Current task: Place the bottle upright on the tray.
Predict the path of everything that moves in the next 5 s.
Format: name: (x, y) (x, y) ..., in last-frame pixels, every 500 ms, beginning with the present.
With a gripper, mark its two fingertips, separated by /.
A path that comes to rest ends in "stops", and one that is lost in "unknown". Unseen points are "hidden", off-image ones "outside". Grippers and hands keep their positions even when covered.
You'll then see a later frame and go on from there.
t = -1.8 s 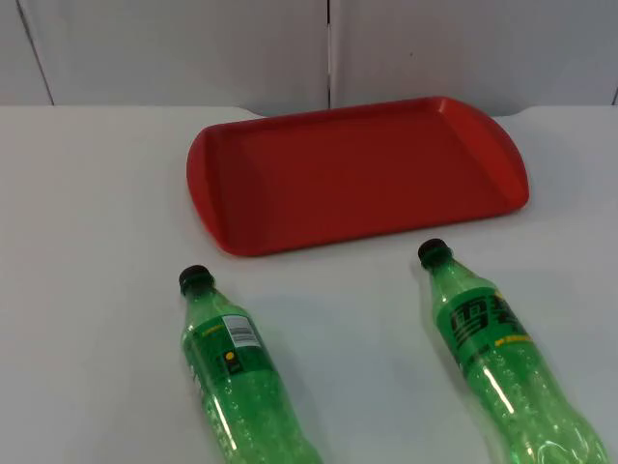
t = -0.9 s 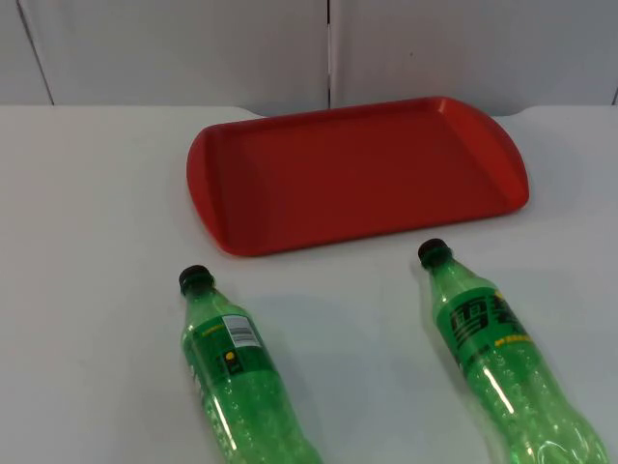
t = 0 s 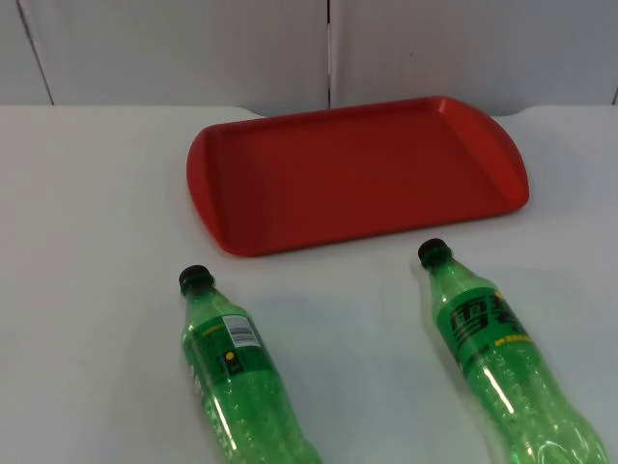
green plastic soda bottle: (243, 387) (243, 387) (243, 387) (243, 387) (243, 387) (243, 387) (243, 387) (243, 387) (243, 387) (241, 386) (255, 325)
robot's left gripper: outside outside outside/(54, 188) (61, 215)/(175, 187) (117, 263)/(231, 229) (147, 306)/(261, 274) (169, 355)/(273, 321) (183, 375)/(280, 340) (183, 393)/(278, 361) (207, 382)/(258, 364) (210, 379)/(261, 362)

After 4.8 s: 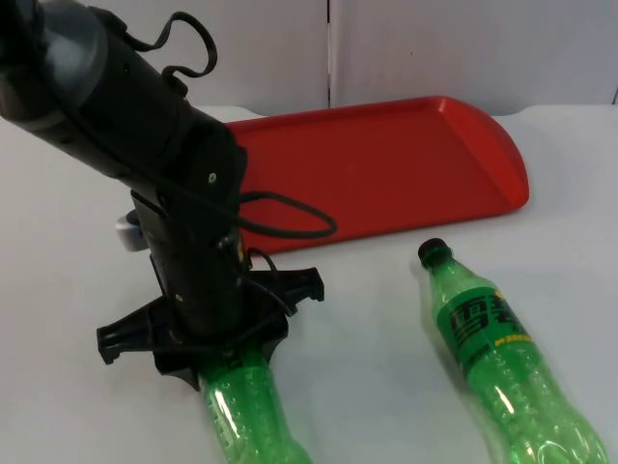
green plastic soda bottle: (238, 385) (275, 257) (312, 130) (287, 34) (209, 8) (227, 12) (251, 50) (265, 68) (268, 85) (271, 102) (276, 103)
robot's left gripper: (208, 382)/(259, 365) (229, 320)/(280, 305) (301, 84)/(353, 73) outside outside outside outside (261, 19)/(295, 28) (265, 42)/(299, 52) (269, 59)/(302, 69) (273, 76)/(322, 95)

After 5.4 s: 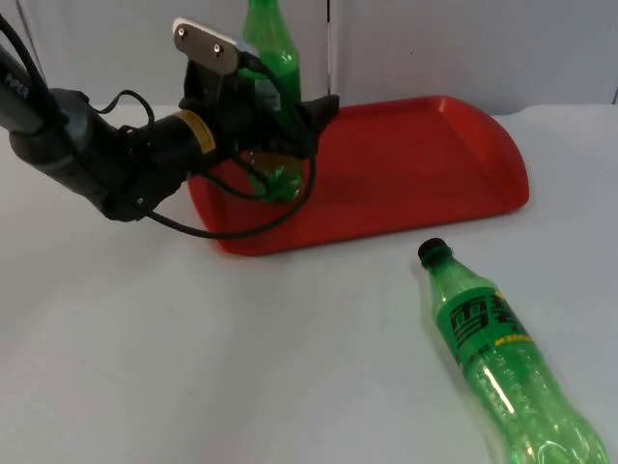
green plastic soda bottle: (272, 104) (269, 105) (267, 105) (264, 107) (262, 108) stops
robot's left gripper: (283, 80)/(332, 104) (265, 80)/(320, 105) (264, 102)/(318, 129) (231, 122)/(290, 150) (210, 115)/(274, 144) (154, 51)/(232, 84) outside outside outside outside outside

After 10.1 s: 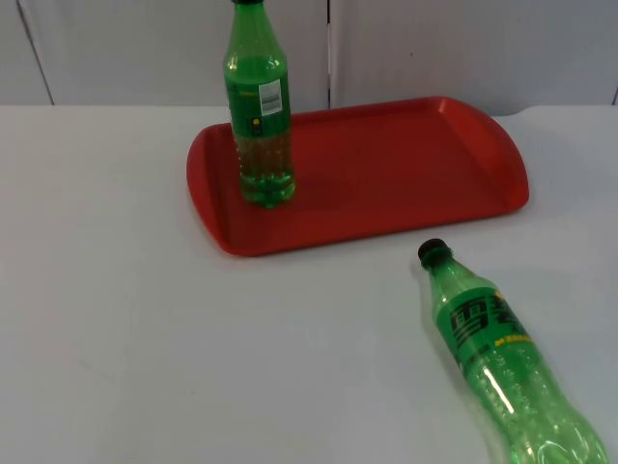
green plastic soda bottle: (509, 370) (509, 370) (509, 370) (509, 370) (509, 370) (509, 370) (510, 369) (512, 367) (515, 365) (469, 216) (449, 85)
robot's right gripper: outside outside (609, 152)/outside (526, 230)/outside (464, 302)/(559, 283) (436, 340)/(525, 324) (426, 351)/(509, 336) (451, 350)/(497, 340) (453, 352)/(496, 337) (409, 210)/(451, 197) outside

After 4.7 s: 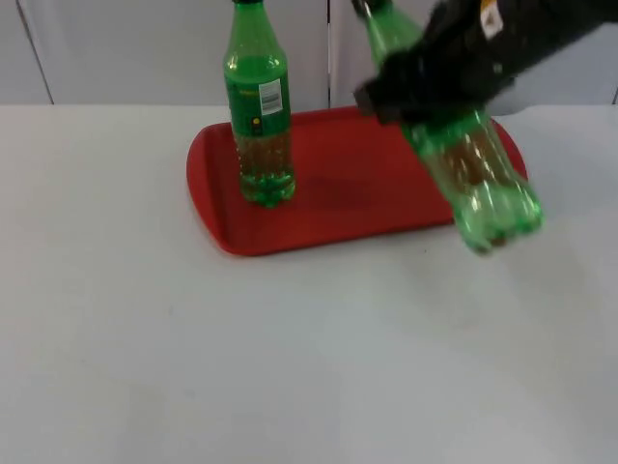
green plastic soda bottle: (445, 127) (452, 57) (457, 3) (440, 15) (423, 44) (419, 59) (418, 71) (417, 82) (415, 83) stops
robot's right gripper: (385, 103)/(427, 86) outside outside outside outside (395, 40)/(428, 34) (393, 46)/(427, 40) (392, 50)/(426, 44) (380, 58)/(423, 48) (371, 63)/(420, 50) (361, 72)/(421, 54)

